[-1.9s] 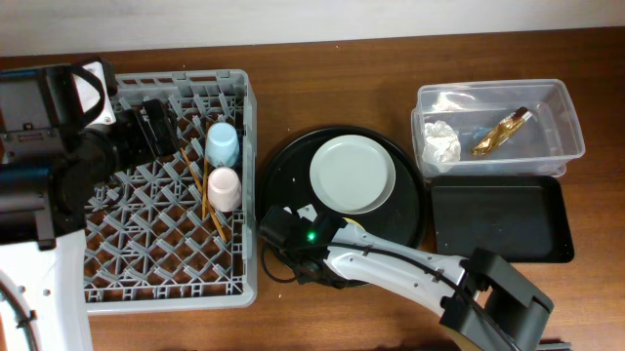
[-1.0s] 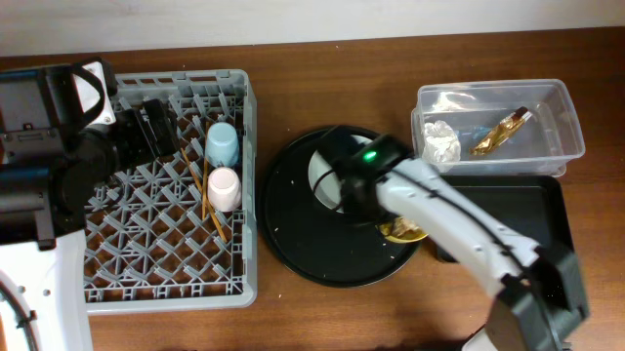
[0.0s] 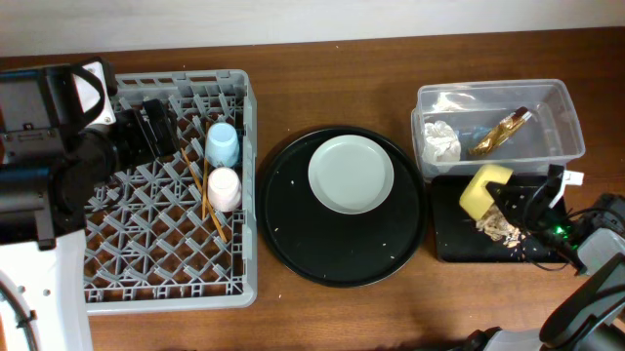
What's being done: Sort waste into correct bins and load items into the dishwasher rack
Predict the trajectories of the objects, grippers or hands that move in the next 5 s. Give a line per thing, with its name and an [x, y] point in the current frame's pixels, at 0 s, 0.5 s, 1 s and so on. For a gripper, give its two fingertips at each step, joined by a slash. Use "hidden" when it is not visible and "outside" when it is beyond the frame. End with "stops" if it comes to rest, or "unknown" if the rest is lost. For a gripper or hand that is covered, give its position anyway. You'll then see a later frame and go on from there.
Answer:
yellow bowl: [485, 191] [486, 190] [498, 158] [447, 175] [349, 239] [330, 252] [330, 252] [330, 252] [330, 252] [332, 252] [335, 252]
light grey plate: [351, 174] [351, 174] [351, 174] [351, 174] [351, 174] [351, 174] [351, 174] [351, 174] [351, 174] [349, 173] [326, 163]
robot's left gripper: [114, 138]/[173, 118] [114, 138]/[173, 118] [114, 138]/[173, 118] [114, 137]/[173, 118] [114, 138]/[173, 118] [127, 127]/[183, 109] [318, 152]/[342, 160] [377, 174]/[401, 185] [378, 186]/[397, 196] [382, 191]/[395, 200] [375, 158]/[375, 158]
robot's right gripper: [489, 184]/[489, 184] [498, 180]/[498, 180] [516, 161]/[516, 162] [351, 207]/[352, 207] [302, 265]/[325, 254] [445, 172]/[498, 187] [462, 170]/[513, 190] stops

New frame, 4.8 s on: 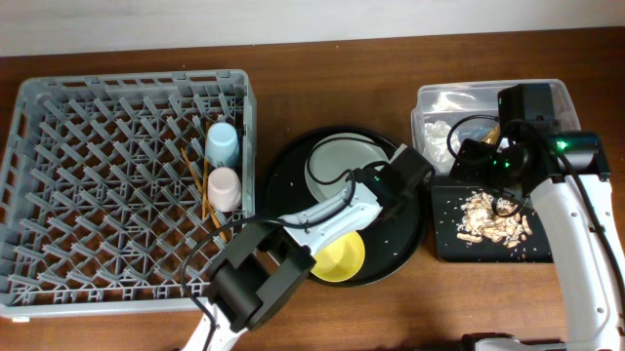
yellow bowl: [335, 252] [336, 252] [336, 252] [337, 252] [337, 252] [337, 252] [337, 252] [338, 252] [336, 250] [270, 207] [210, 202]
light grey plate: [348, 172] [294, 151] [240, 130] [186, 109] stops
robot's left gripper: [384, 190]/[384, 190] [231, 109]/[231, 109] [187, 100]/[187, 100] [164, 111]/[178, 105] [192, 160]/[227, 157] [338, 244]/[355, 254] [347, 259]/[361, 268] [355, 257]/[369, 268] [353, 267]/[361, 273] [306, 201]/[306, 201] [207, 182]/[207, 182]

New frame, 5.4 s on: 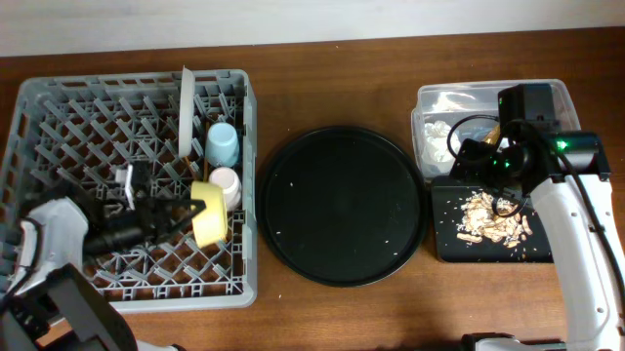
yellow bowl: [209, 213] [189, 225] [186, 230] [182, 234] stops
robot's left gripper: [203, 203]/[203, 203] [159, 215]/[158, 210] [168, 205]/[182, 196] [213, 219]/[213, 219] [156, 214]/[158, 213] [152, 187]/[198, 164] stops
robot's right gripper: [462, 170]/[513, 189] [462, 170]/[513, 189] [462, 170]/[513, 189] [462, 170]/[513, 189] [462, 170]/[513, 189] [462, 170]/[513, 189] [484, 162]/[539, 186] [489, 183]/[543, 188] [438, 210]/[489, 208] [453, 207]/[505, 210] [453, 207]/[505, 210]

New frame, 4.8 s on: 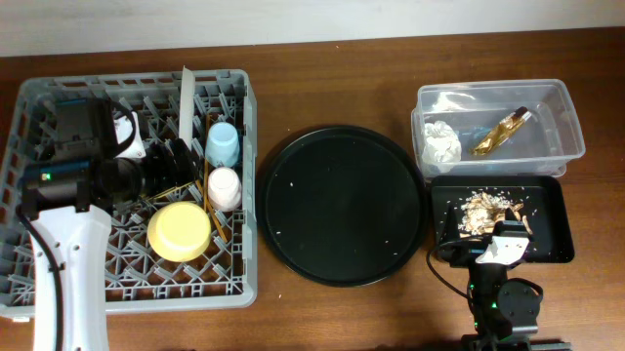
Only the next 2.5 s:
robot's left gripper: [152, 187]/[198, 164] [134, 197]/[191, 180] [124, 213]/[184, 212] [167, 225]/[216, 222] [154, 226]/[208, 224] [150, 228]/[204, 223]

